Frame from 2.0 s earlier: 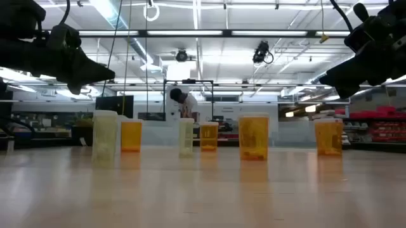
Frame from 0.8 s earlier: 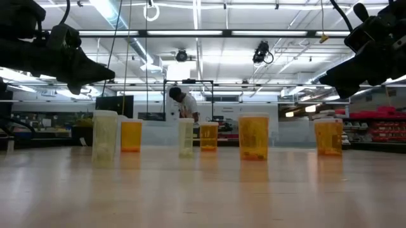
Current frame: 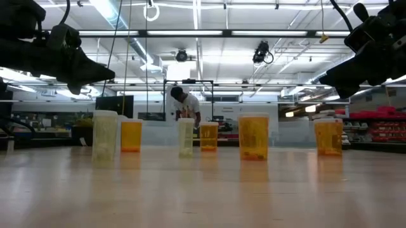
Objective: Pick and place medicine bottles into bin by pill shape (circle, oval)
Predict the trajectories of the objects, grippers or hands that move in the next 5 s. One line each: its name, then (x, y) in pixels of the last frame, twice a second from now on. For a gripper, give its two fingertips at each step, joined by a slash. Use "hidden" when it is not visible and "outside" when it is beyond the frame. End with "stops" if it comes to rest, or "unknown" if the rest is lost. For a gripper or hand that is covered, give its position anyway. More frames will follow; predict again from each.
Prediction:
robot's left gripper: (115, 77)/(115, 76) (115, 77)/(115, 76) (112, 75)/(112, 74) (116, 81)/(116, 79) (119, 101)/(120, 96) (114, 109)/(120, 100) (109, 117)/(113, 110) (110, 126)/(112, 122) (123, 131)/(123, 127) (129, 137)/(129, 136) (132, 137)/(132, 135)

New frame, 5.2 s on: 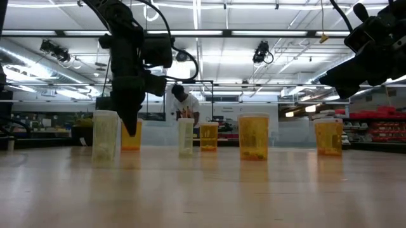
orange pill bottle with white cap: (131, 135) (145, 117) (158, 99) (152, 106) (141, 119) (132, 130) (130, 133) stops
robot's left gripper: (132, 137)/(133, 135) (149, 118)/(152, 116) (163, 100)/(167, 97) (156, 101)/(161, 99) (140, 116)/(145, 115) (130, 126)/(135, 127) (127, 127)/(132, 127) (129, 124)/(135, 125) (154, 115)/(160, 114) (166, 113)/(170, 110) (189, 101)/(192, 99)

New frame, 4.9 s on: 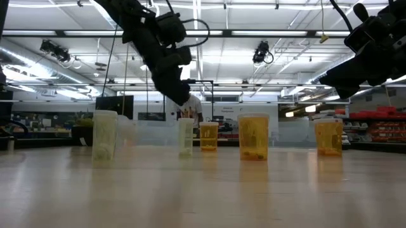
robot's left gripper: (183, 105)/(187, 102) (202, 91)/(206, 87) (217, 103)/(222, 100) (216, 120)/(219, 118) (213, 127)/(214, 126) (212, 137)/(213, 138) (208, 137)/(208, 138) (198, 138)/(197, 138) (202, 138)/(201, 138) (214, 136)/(215, 136) (211, 133)/(211, 133)

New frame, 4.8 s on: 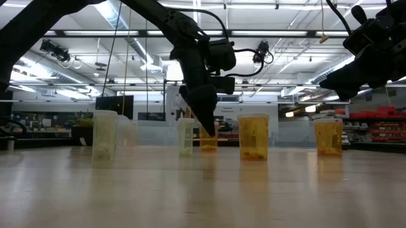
orange pill bottle with white cap: (209, 136) (203, 125) (190, 120) (177, 115) (165, 113) (160, 125) (162, 129) (162, 134) stops
robot's left gripper: (213, 136)/(213, 136) (205, 124)/(205, 123) (192, 107)/(193, 105) (172, 98)/(173, 95) (164, 116)/(167, 115) (161, 124)/(165, 123) (164, 125)/(168, 125) (163, 130)/(168, 131) (165, 119)/(170, 121) (184, 104)/(187, 104) (198, 101)/(200, 98)

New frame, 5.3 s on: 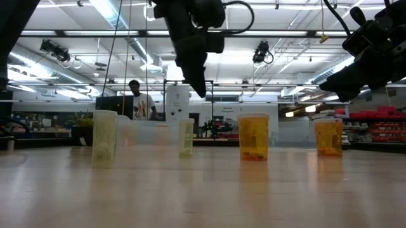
robot's left gripper: (204, 97)/(204, 94) (217, 89)/(217, 84) (232, 85)/(234, 78) (237, 100)/(244, 93) (258, 86)/(268, 76) (259, 101)/(267, 95) (257, 101)/(265, 92) (259, 111)/(266, 106) (254, 139)/(258, 143) (253, 156)/(255, 163) (253, 157)/(255, 161)
robot's right gripper: (327, 83)/(320, 89) (327, 83)/(320, 89) (327, 83)/(320, 89) (327, 86)/(321, 92) (327, 86)/(321, 93) (327, 87)/(321, 93) (327, 87)/(321, 93) (327, 87)/(321, 93) (327, 88)/(321, 94) (328, 92)/(321, 98) (328, 93)/(321, 99)

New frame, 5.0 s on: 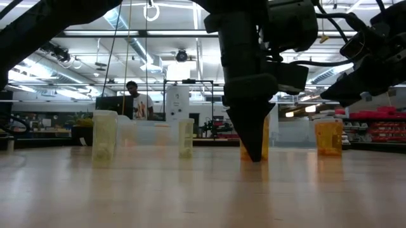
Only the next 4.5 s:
orange pill bottle with white cap: (254, 137) (242, 106) (226, 88) (208, 77) (190, 55) (174, 33) (168, 47) (163, 89) (154, 113) (147, 128)
robot's left gripper: (253, 157)/(255, 161) (240, 133)/(242, 134) (221, 104)/(223, 103) (204, 103)/(205, 102) (189, 65)/(191, 63) (172, 43)/(176, 40) (174, 60)/(177, 59) (163, 102)/(166, 102) (152, 122)/(156, 122) (147, 135)/(151, 136)

